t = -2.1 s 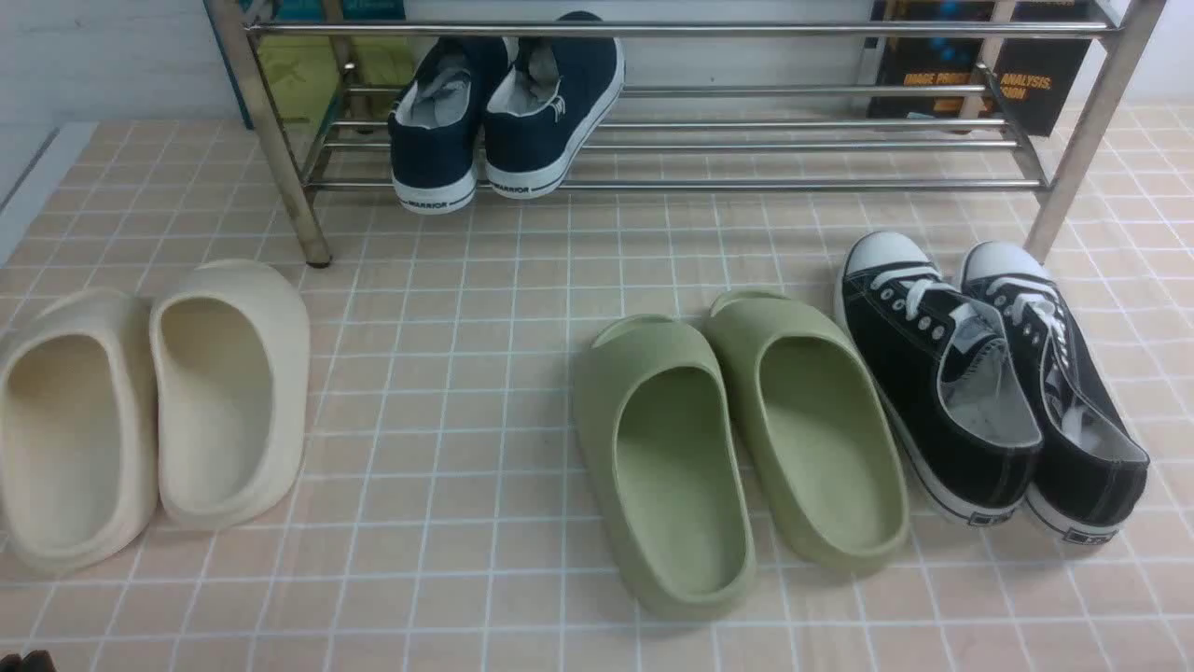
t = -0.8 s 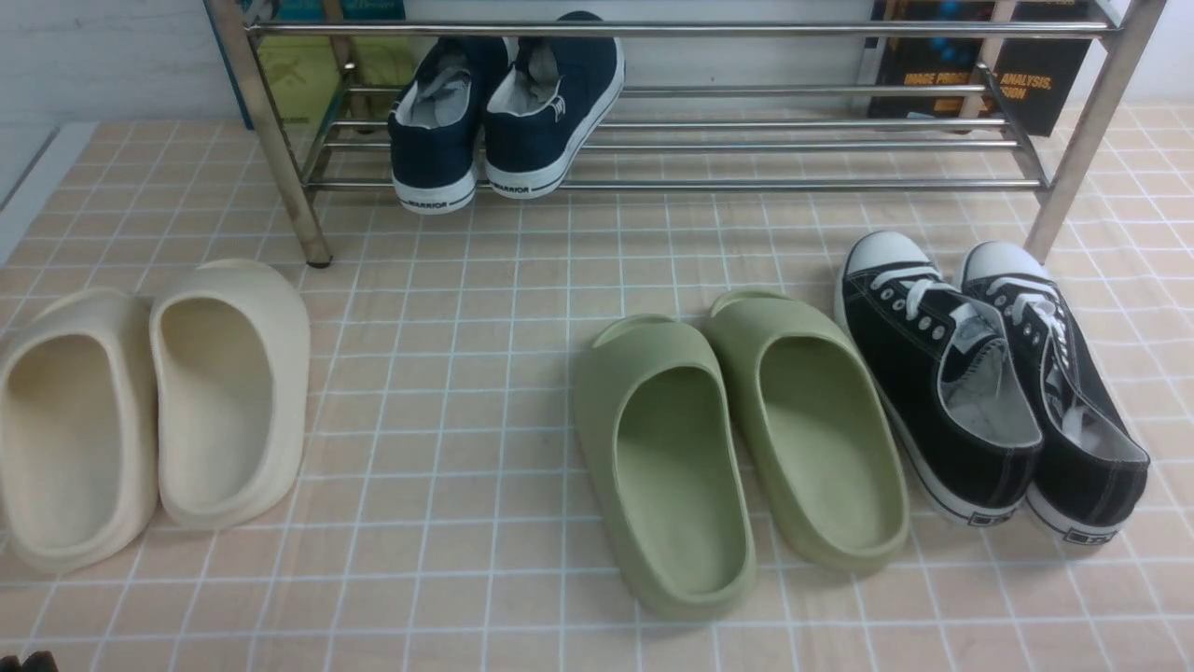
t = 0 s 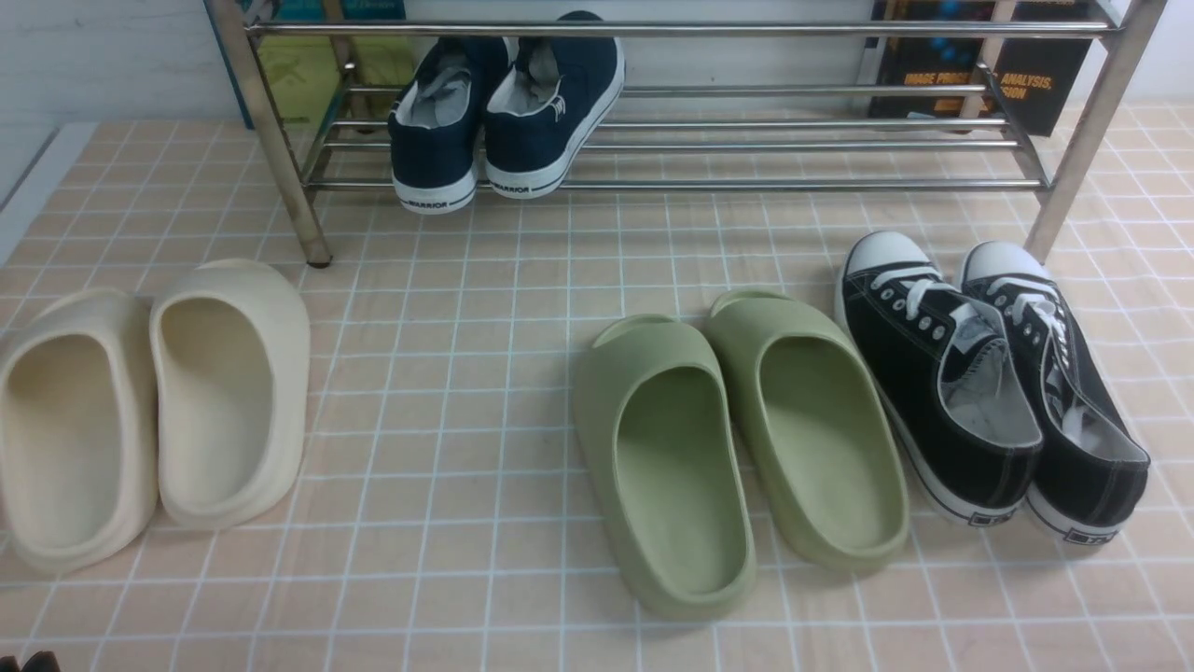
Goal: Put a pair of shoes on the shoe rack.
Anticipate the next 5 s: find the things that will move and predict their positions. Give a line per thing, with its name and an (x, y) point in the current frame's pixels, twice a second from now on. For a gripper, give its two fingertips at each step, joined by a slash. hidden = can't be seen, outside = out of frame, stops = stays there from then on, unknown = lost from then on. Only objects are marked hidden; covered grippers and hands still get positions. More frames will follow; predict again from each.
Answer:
black canvas sneaker: (935, 379) (935, 379) (935, 379) (935, 379) (935, 379) (935, 379) (935, 379) (935, 379) (942, 316) (948, 224) (871, 174)
robot's right gripper: outside outside outside outside outside outside (1147, 367)/(1148, 367) (958, 424)/(1009, 394) (938, 468)/(955, 458) (949, 325)/(953, 323) (870, 264)/(873, 262)

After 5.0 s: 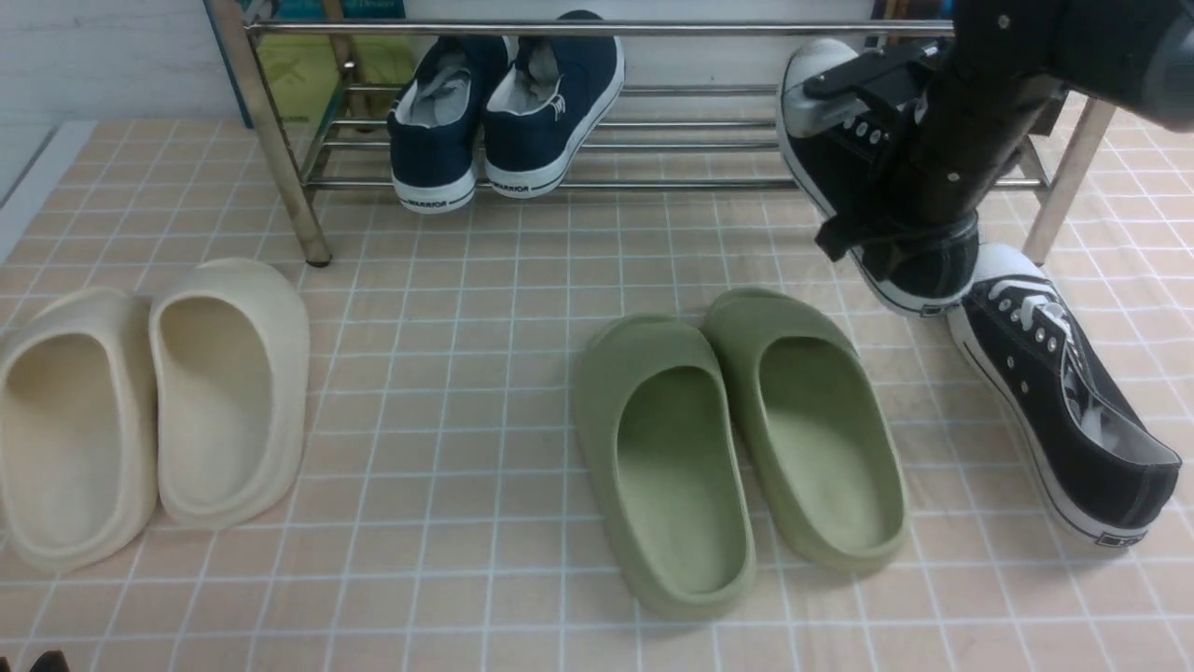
black canvas sneaker: (875, 177) (808, 127) (821, 131) (821, 134) (821, 134) (785, 106) (770, 104) stops
black canvas sneaker: (1058, 398) (1058, 398) (1058, 398) (1058, 398) (1058, 398) (1058, 398) (1058, 398) (1058, 398) (1057, 397) (1056, 393) (987, 258)
robot's right gripper: (878, 272)/(881, 271) (806, 213)/(809, 211) (805, 190)/(845, 175) (857, 158)/(893, 145) (928, 186)/(928, 186) (857, 194)/(857, 194) (795, 182)/(795, 182) (948, 121)/(974, 112) (1043, 407)/(1102, 391) (1053, 463)/(1063, 460) (1000, 312)/(1002, 311)

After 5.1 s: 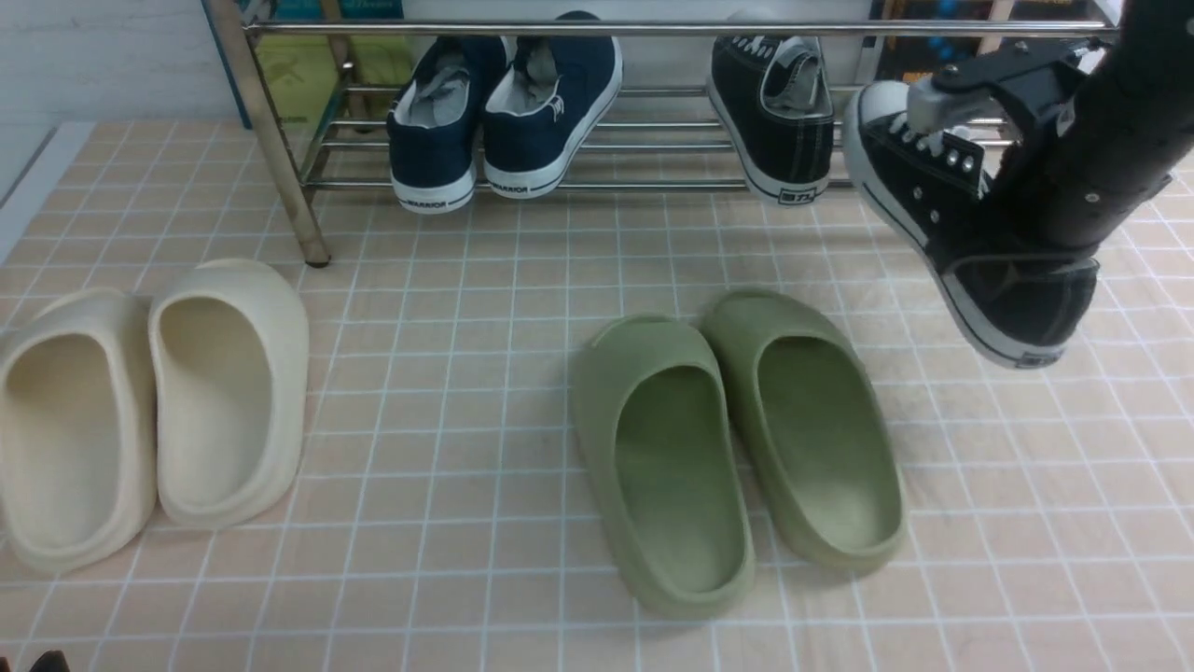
black canvas sneaker: (970, 224) (919, 148) (890, 125) stops
robot's right gripper: (981, 284)/(984, 283) (912, 206)/(914, 205) (870, 169)/(872, 168) (845, 139)/(883, 120) (926, 168)/(948, 157) (1068, 182)/(1068, 182) outside outside outside outside outside

